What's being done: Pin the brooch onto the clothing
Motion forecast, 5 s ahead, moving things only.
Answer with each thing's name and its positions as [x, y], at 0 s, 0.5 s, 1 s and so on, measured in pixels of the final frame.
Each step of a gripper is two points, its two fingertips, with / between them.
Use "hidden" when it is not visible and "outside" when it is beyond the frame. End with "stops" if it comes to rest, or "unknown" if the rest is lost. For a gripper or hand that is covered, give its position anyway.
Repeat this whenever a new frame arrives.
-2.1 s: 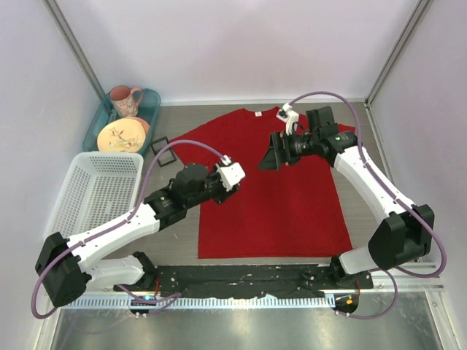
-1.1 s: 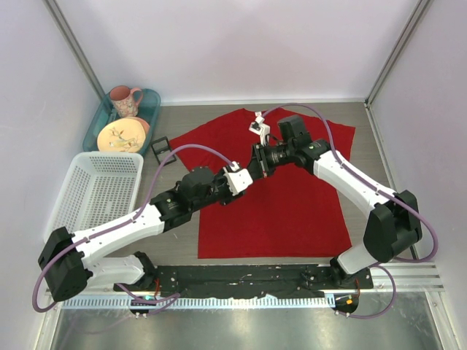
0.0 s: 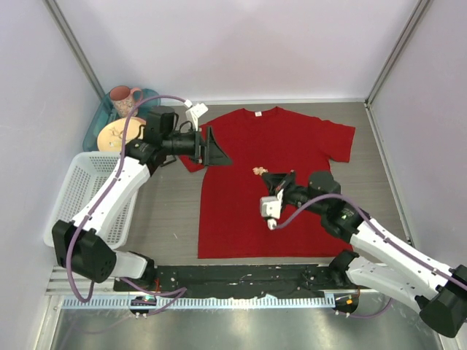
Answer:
gold brooch: [260, 171] [250, 177] [244, 179] [246, 182] [243, 185] [243, 185] [244, 183] [243, 179] [242, 176] [240, 168] [231, 134]
robot's left gripper: [223, 160]/[232, 161] [234, 168]/[238, 166] [239, 174]/[243, 172] [243, 180]/[247, 181] [247, 181]/[250, 182] [246, 183]/[248, 183] [237, 172]/[243, 170] [236, 165]/[240, 167] [244, 175]/[246, 175] [242, 164]/[242, 164] [229, 141]/[229, 141]
robot's right gripper: [262, 174]/[262, 174] [247, 181]/[247, 181] [246, 185]/[246, 185] [248, 186]/[248, 186] [246, 189]/[246, 189] [246, 189]/[246, 189] [247, 187]/[247, 187] [246, 184]/[246, 184] [246, 185]/[246, 185] [255, 178]/[253, 172] [265, 163]/[278, 139]

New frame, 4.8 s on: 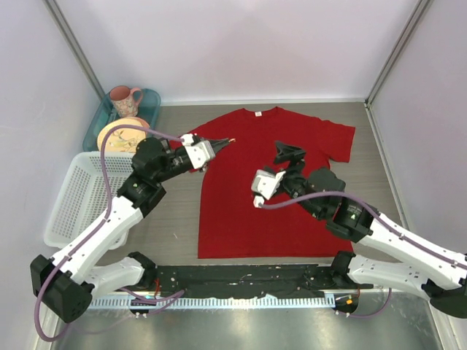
gold brooch: [231, 140] [230, 123] [226, 114] [227, 109] [227, 110] [227, 111] [229, 114] [234, 145] [229, 167] [225, 174] [225, 172]
robot's left gripper: [230, 142]/[230, 142] [229, 120]/[229, 120] [222, 108]/[222, 108] [223, 103]/[223, 103] [224, 105]/[224, 105] [224, 107]/[224, 107] [205, 113]/[217, 116] [207, 142]/[214, 148] [227, 162]/[231, 166] [227, 164]/[232, 168] [228, 169]/[231, 171]
robot's right gripper: [265, 164]/[275, 142] [251, 134]/[268, 113] [239, 136]/[251, 119] [227, 131]/[237, 120] [224, 127]/[232, 119] [226, 123]/[227, 121] [232, 124]/[232, 124] [241, 153]/[241, 153] [236, 171]/[236, 171] [234, 175]/[234, 175] [232, 175]/[232, 175]

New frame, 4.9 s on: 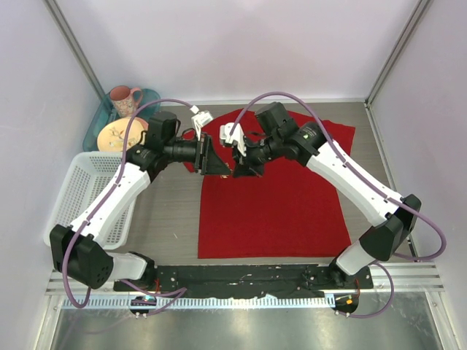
gold brooch: [225, 172] [224, 174] [224, 177] [224, 177] [211, 164] [196, 156] [189, 161] [186, 166] [191, 174] [198, 177] [195, 185]
red T-shirt: [270, 182] [270, 182] [270, 182] [270, 182] [270, 182] [270, 182] [270, 182] [270, 186] [269, 193] stops
robot's left gripper: [228, 168]/[231, 171] [228, 170]/[231, 172] [227, 170]/[230, 173] [228, 172]/[229, 173] [213, 157]/[213, 157] [190, 147]/[190, 147] [188, 159]/[188, 158] [187, 162]/[187, 162] [192, 171]/[192, 170] [201, 169]/[201, 169] [196, 179]/[196, 179]
robot's right gripper: [233, 175]/[233, 175] [231, 175]/[231, 175] [233, 178]/[233, 178] [233, 178]/[233, 178] [242, 162]/[248, 145] [232, 167]/[238, 156] [226, 174]/[230, 167] [233, 189]/[234, 185] [232, 168]/[235, 164] [243, 159]/[248, 155] [259, 162]/[265, 158]

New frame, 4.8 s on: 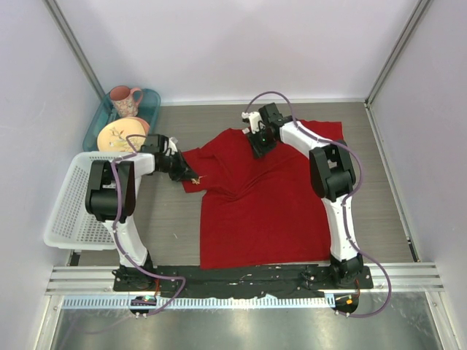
gold brooch: [196, 180] [192, 195] [192, 188] [197, 177] [202, 176] [202, 178] [205, 180] [212, 177] [217, 175] stops
robot's left gripper: [197, 178]/[197, 177] [192, 193]/[193, 193] [192, 189]/[192, 189] [198, 170]/[198, 170] [204, 173]/[205, 172] [204, 175]/[204, 175] [205, 176]/[206, 176] [215, 174]/[215, 174] [220, 167]/[220, 166] stops
robot's right gripper: [255, 158]/[260, 154] [265, 173]/[271, 168] [255, 164]/[264, 159] [230, 165]/[237, 162] [234, 169]/[240, 167] [232, 173]/[238, 171] [234, 172]/[234, 172] [231, 170]/[231, 170] [229, 166]/[229, 166] stops

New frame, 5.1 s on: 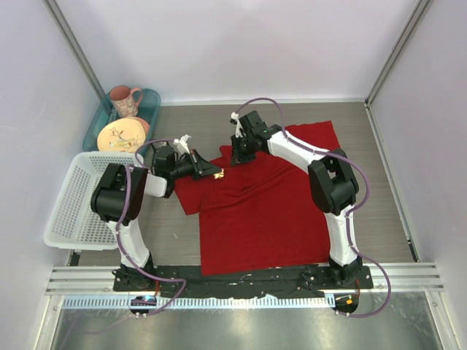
gold brooch: [219, 174] [219, 175] [220, 174] [220, 174] [220, 173] [223, 173] [225, 173] [228, 173] stops
robot's left gripper: [220, 170]/[220, 169] [220, 170]/[220, 170] [220, 170]/[220, 169] [220, 169]/[220, 169] [221, 168]/[221, 168] [224, 168]/[224, 168] [226, 168]/[226, 168] [230, 170]/[230, 170] stops
robot's right gripper: [232, 166]/[232, 166] [232, 167]/[232, 167] [231, 166]/[231, 166] [230, 166]/[230, 166] [229, 166]/[229, 166] [231, 164]/[231, 164] [232, 164]/[232, 164] [230, 165]/[230, 165] [228, 164]/[233, 166] [239, 158]/[246, 158] [237, 168]/[243, 171]

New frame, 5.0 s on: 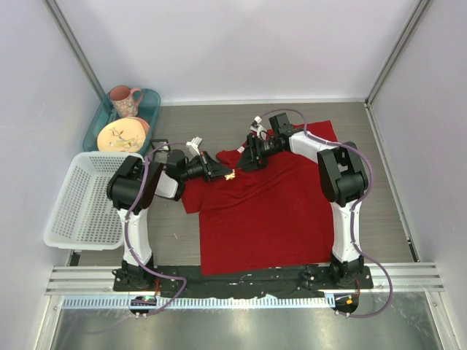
gold brooch: [230, 175] [230, 176] [231, 175] [234, 174] [234, 173] [235, 173] [235, 172] [228, 178] [227, 180] [225, 182] [225, 184]
robot's left gripper: [232, 171]/[232, 171] [232, 172]/[232, 171] [231, 173]/[232, 172] [229, 175]/[232, 172] [230, 174]/[231, 172] [230, 173]/[231, 170] [230, 171]/[230, 171] [225, 174]/[225, 174] [224, 176]/[225, 175] [224, 179]/[224, 179] [224, 181]/[224, 180]
robot's right gripper: [237, 168]/[243, 171] [237, 167]/[238, 168] [238, 167]/[238, 167] [241, 164]/[241, 164] [243, 165]/[243, 165] [244, 163]/[244, 163] [243, 165]/[243, 165] [232, 173]/[232, 173] [230, 175]/[230, 175] [228, 176]/[228, 176] [225, 177]/[225, 177]

